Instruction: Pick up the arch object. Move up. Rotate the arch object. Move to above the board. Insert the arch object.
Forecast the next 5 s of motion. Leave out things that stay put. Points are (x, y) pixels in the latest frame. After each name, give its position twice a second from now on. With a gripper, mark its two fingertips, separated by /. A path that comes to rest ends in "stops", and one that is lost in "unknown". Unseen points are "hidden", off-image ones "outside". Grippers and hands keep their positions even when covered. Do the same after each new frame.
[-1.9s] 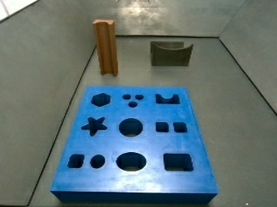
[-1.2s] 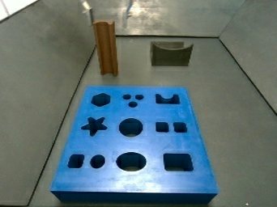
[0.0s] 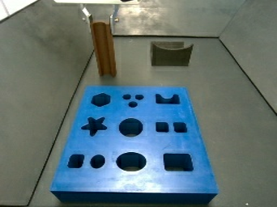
brown arch peg: (104, 49) (106, 47) (104, 37) (107, 25) (113, 16) (119, 8) stops
gripper: (111, 33)/(97, 33) (112, 31)/(98, 30) (112, 21)/(97, 21) outside outside outside outside outside outside outside outside

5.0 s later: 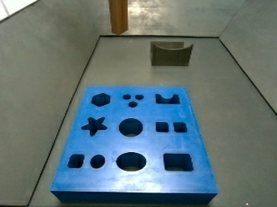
brown arch peg: (119, 6) (119, 6) (120, 6) (120, 7) (119, 16) (120, 24) (121, 31) (121, 37) stops
gripper: outside outside outside outside outside (115, 20)/(127, 20) (115, 24)/(128, 24) (115, 24)/(128, 24) (108, 19)/(137, 19) (105, 2)/(135, 1) (105, 4)/(134, 1)

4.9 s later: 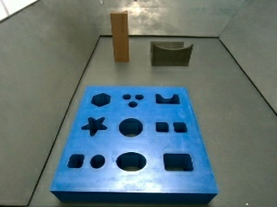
gripper: (105, 4)/(134, 1) (107, 6)/(132, 0) (111, 7)/outside (116, 7)/outside (122, 7)/outside (127, 7)/outside (131, 6)/(110, 0) (134, 4)/(106, 1) (135, 3)/(105, 3) (134, 14)/(105, 13) (129, 30)/(113, 30)

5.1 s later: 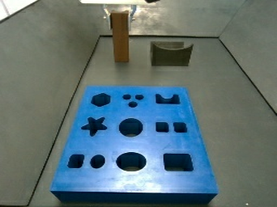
brown arch peg: (120, 36) (123, 25) (126, 13) (128, 2) (125, 2) (128, 3) (135, 4) (149, 7) (163, 18) (174, 35) (178, 51)
gripper: (128, 30)/(115, 30) (131, 12)/(118, 13) outside outside outside outside outside outside outside (192, 22)/(166, 23) (193, 47)/(170, 47)

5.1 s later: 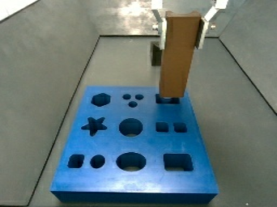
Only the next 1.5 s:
brown arch peg: (178, 54) (175, 62) (177, 73) (178, 80)
gripper: (192, 48)/(169, 48) (186, 57)/(164, 57) (193, 67)/(172, 67) (188, 83)/(168, 83)

